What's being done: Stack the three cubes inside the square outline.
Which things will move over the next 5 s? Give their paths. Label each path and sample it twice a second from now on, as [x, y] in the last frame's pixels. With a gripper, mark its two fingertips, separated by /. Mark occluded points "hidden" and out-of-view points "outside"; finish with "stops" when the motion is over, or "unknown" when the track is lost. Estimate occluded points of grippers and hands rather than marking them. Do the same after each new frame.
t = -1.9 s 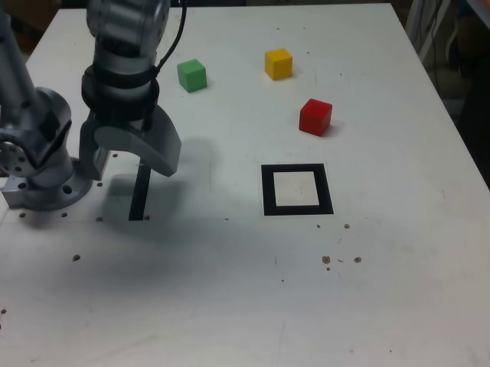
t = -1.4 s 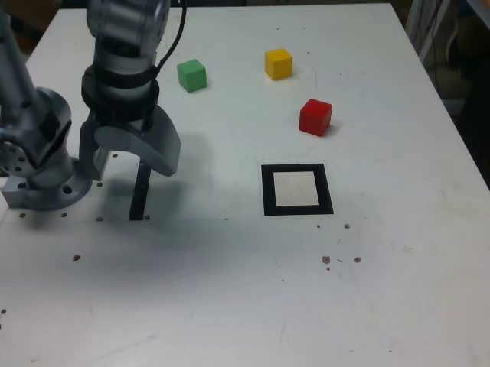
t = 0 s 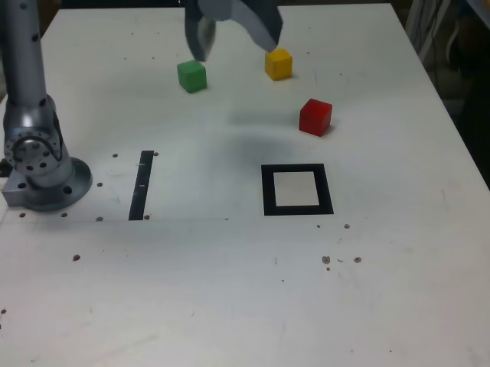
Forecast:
red cube: [315, 117] [315, 117] [315, 117] [315, 117] [315, 117] [315, 118] [311, 112] [304, 95] [290, 125] [289, 159] [288, 178]
gripper: [272, 69]/[209, 54] [312, 79]/[257, 52] [328, 101]/[278, 74] [334, 121]/[287, 95] [332, 132]/[290, 109] [328, 140]/[294, 122] [316, 136]/[302, 129] [305, 116]/[294, 111] [289, 140]/[276, 137] [292, 179]/[278, 177] [287, 194]/[274, 192]

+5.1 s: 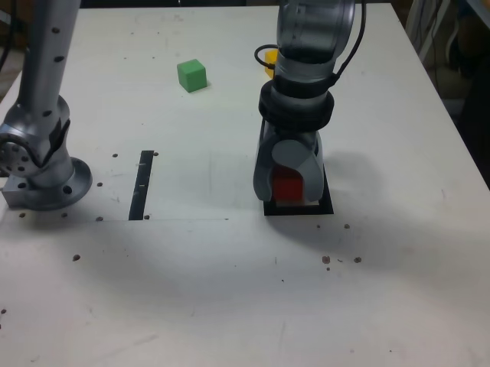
yellow cube: [279, 64] [279, 64] [279, 64] [279, 64] [279, 64] [279, 64] [279, 64] [279, 64] [284, 56] [290, 47] [271, 120]
gripper: [288, 195]/[274, 193] [319, 202]/[274, 195] [336, 178]/[271, 167] [304, 77]/[244, 74] [288, 53]/[240, 52] [288, 61]/[245, 60] [291, 74]/[253, 73] [279, 74]/[262, 74] [275, 73]/[268, 73] [287, 56]/[278, 55] [270, 129]/[259, 126]

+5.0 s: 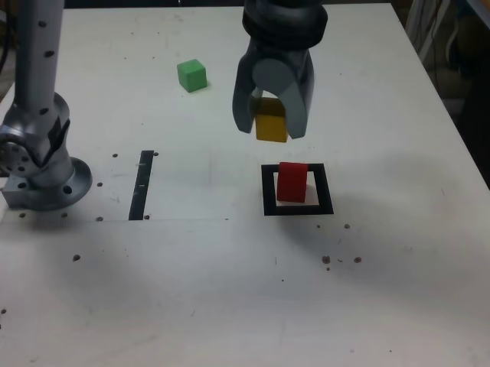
yellow cube: [271, 120] [278, 142] [289, 156] [289, 159] [292, 162] stops
gripper: [270, 129]/[259, 126] [279, 157]/[268, 155] [283, 165]/[273, 163] [289, 170]/[277, 167] [313, 178]/[278, 170] [334, 175]/[269, 158] [259, 104]/[196, 92] [243, 70]/[194, 70] [194, 59]/[152, 62] [203, 71]/[163, 74] [210, 80]/[177, 82]

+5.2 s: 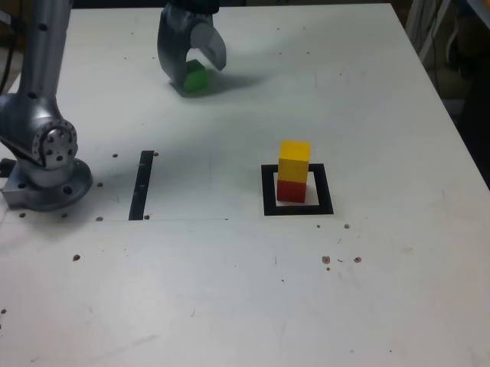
green cube: [194, 76] [194, 76] [202, 65] [233, 42] [275, 87] [292, 121] [294, 131] [293, 135] [294, 137] stops
gripper: [205, 81]/[179, 82] [192, 87]/[180, 88] [197, 74]/[191, 75] [228, 54]/[221, 52] [276, 99]/[267, 97] [288, 138]/[280, 135] [287, 142]/[278, 139] [294, 147]/[278, 141] [338, 161]/[274, 138] [338, 162]/[272, 139] [336, 157]/[267, 135]

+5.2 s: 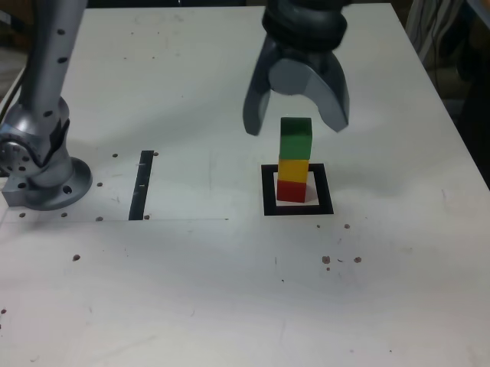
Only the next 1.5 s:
gripper: [332, 149]/[262, 128] [258, 103]/[182, 86] [200, 156]/[131, 137] [170, 182]/[103, 168]

